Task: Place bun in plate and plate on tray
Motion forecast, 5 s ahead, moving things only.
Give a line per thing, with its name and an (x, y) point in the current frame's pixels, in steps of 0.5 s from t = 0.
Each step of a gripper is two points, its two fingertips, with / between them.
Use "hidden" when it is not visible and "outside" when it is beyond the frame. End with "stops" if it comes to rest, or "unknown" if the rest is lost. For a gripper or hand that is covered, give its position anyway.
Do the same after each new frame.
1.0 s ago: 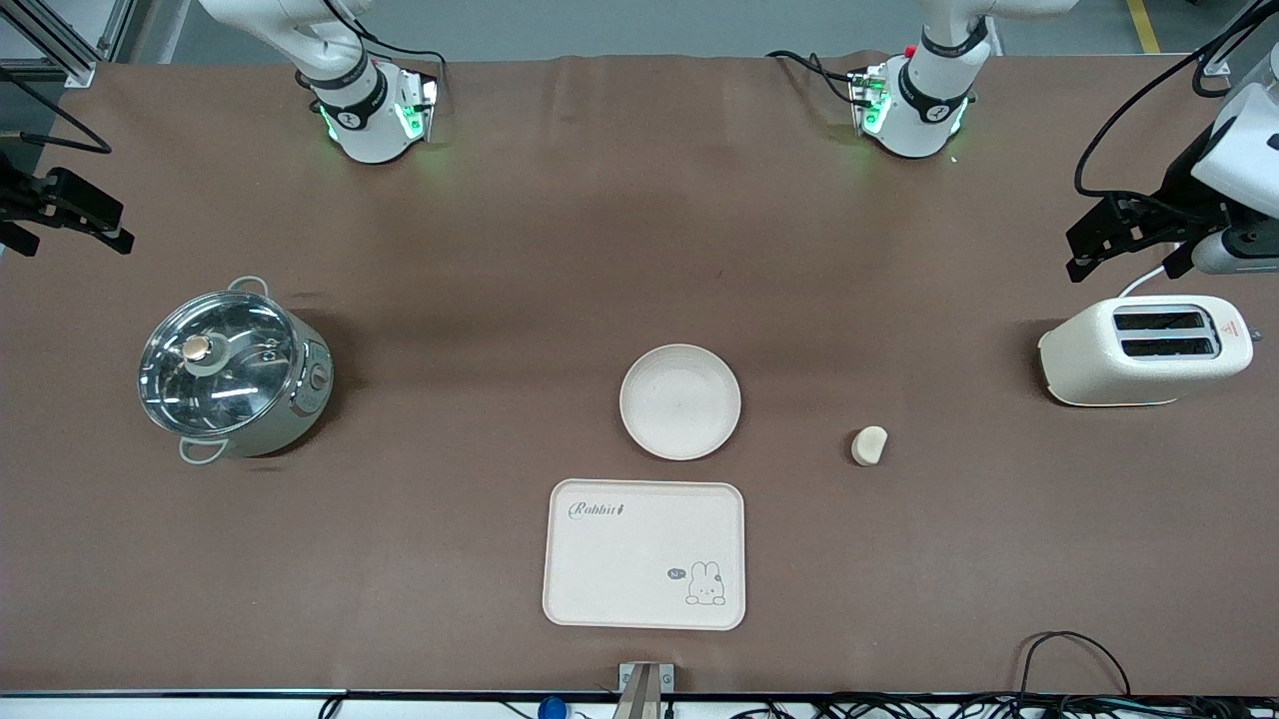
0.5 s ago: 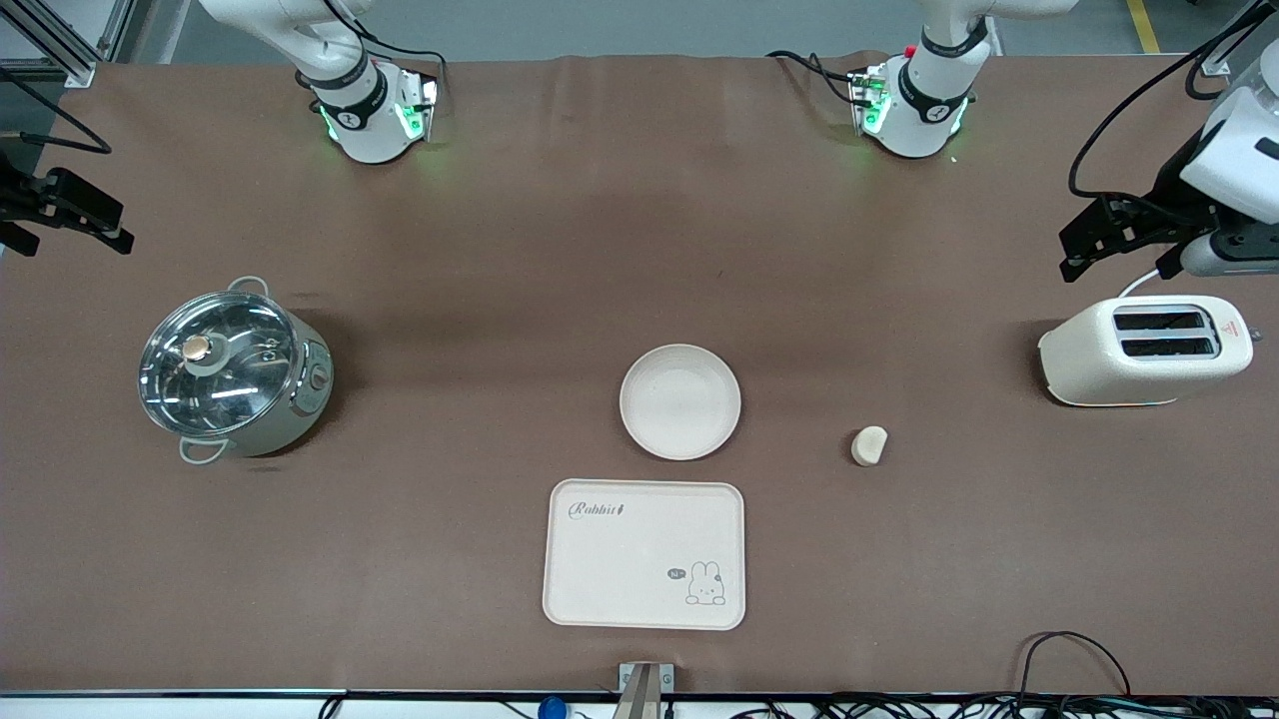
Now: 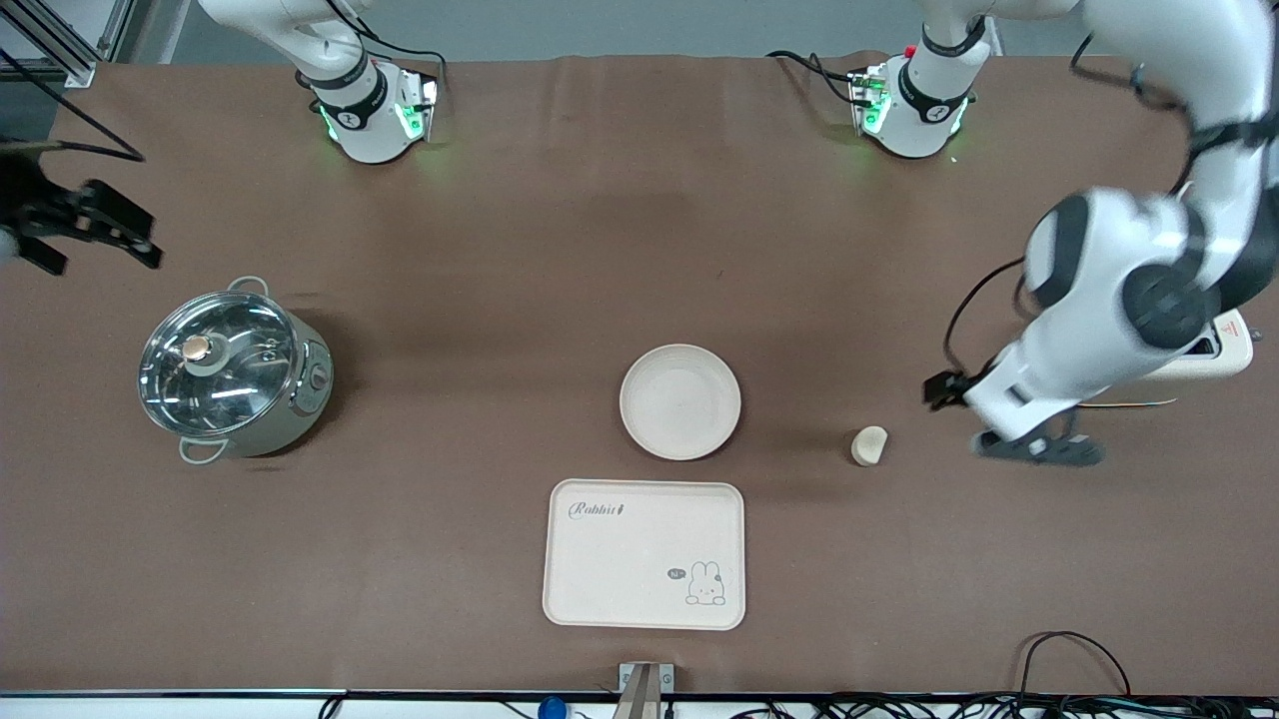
small white bun: (869, 445) (868, 445) (831, 438) (795, 430) (769, 425) hidden hidden (712, 443) (702, 481) (658, 559) (645, 584)
round white plate: (679, 401) (679, 401) (679, 401) (679, 401) (679, 401) (679, 401) (682, 407) (685, 414) (676, 452) (637, 523) (626, 546)
robot's left gripper: (938, 400)/(1005, 406) (856, 446)/(910, 459) (848, 442)/(876, 449) (826, 448)/(830, 448) (731, 425)/(736, 424) (668, 426)/(696, 418) (666, 437)/(711, 422) (729, 441)/(785, 433) (902, 410)/(975, 413) (1047, 308)/(1134, 308) (1036, 286)/(1120, 286)
robot's right gripper: (67, 268)/(154, 262) (278, 389)/(346, 381) (454, 407)/(509, 404) (587, 389)/(637, 388) (593, 401)/(641, 402) (599, 406)/(636, 407) (622, 409)/(626, 409) (627, 413)/(629, 413) (624, 441)/(626, 441) (575, 512)/(577, 512) (567, 533)/(569, 534)

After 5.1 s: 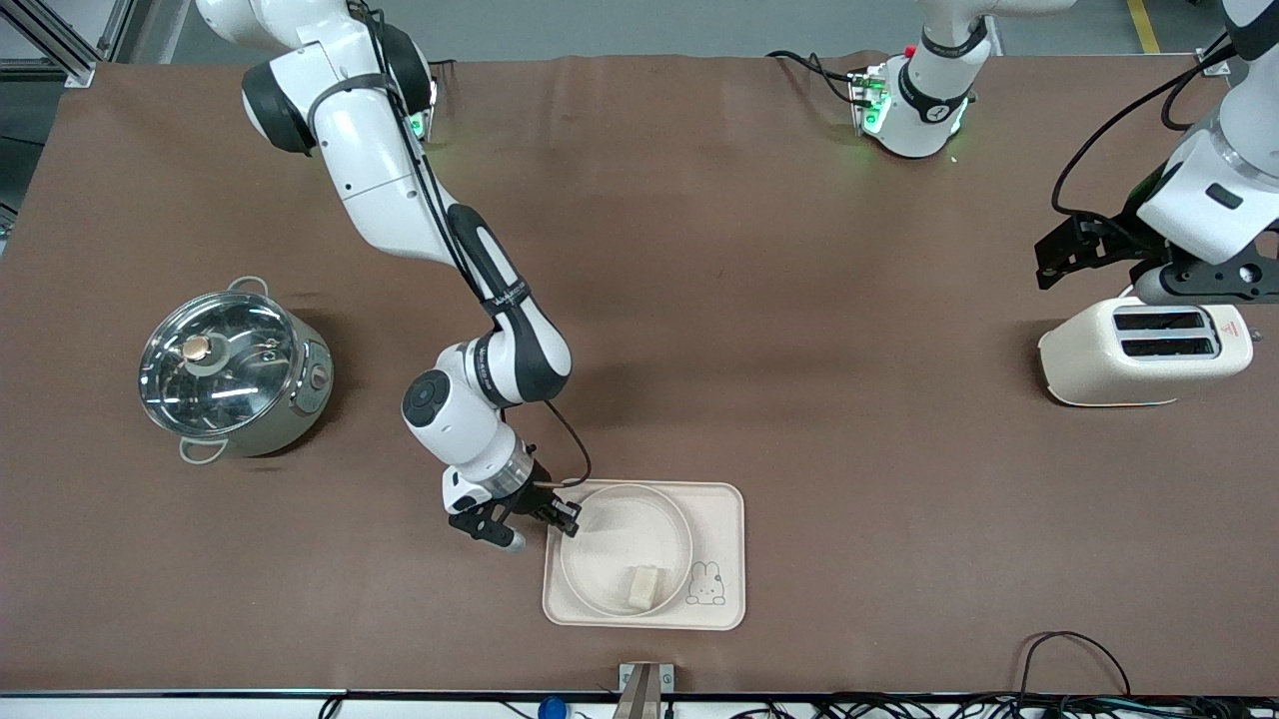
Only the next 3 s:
robot's left gripper: (1043, 281)/(1127, 279) (1063, 283)/(1149, 281) (1063, 286)/(1150, 283) (1061, 285)/(1148, 286) (1068, 287)/(1155, 288) stops
robot's right gripper: (570, 532)/(572, 533) (572, 531)/(581, 534) (564, 525)/(605, 538) (478, 451)/(528, 461) (285, 323)/(354, 329) (101, 251)/(173, 256) (55, 237)/(136, 240)

